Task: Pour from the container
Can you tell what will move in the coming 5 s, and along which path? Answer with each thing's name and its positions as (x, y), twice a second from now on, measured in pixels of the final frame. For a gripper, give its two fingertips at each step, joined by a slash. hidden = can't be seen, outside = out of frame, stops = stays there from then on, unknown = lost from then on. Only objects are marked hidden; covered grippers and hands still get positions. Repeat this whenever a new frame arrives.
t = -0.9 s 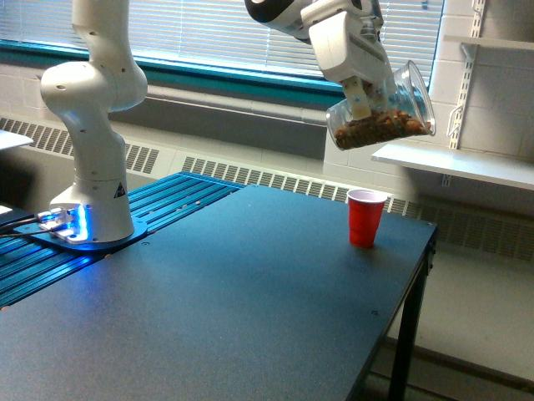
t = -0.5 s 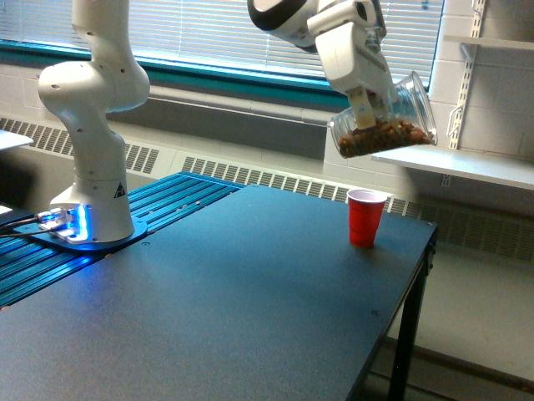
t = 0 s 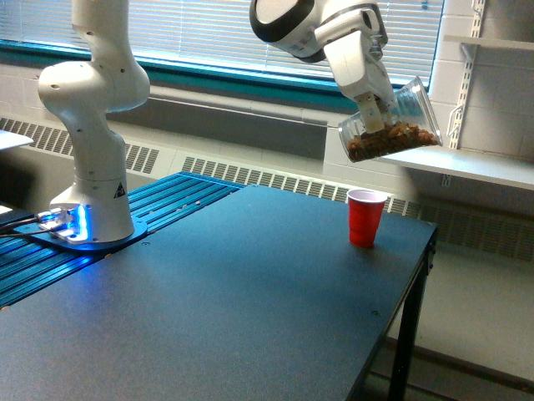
clear plastic container: (390, 123) (379, 123) (367, 122) (356, 124) (348, 132) (344, 140) (343, 149) (343, 155) (344, 158) stops
gripper: (385, 138)/(386, 139) (380, 135)/(381, 135) (369, 129)/(368, 130) (350, 135)/(349, 135) (337, 146)/(336, 147) (340, 149)/(339, 149) (339, 157)/(337, 157) (339, 162)/(337, 162) (338, 167)/(336, 168) stops

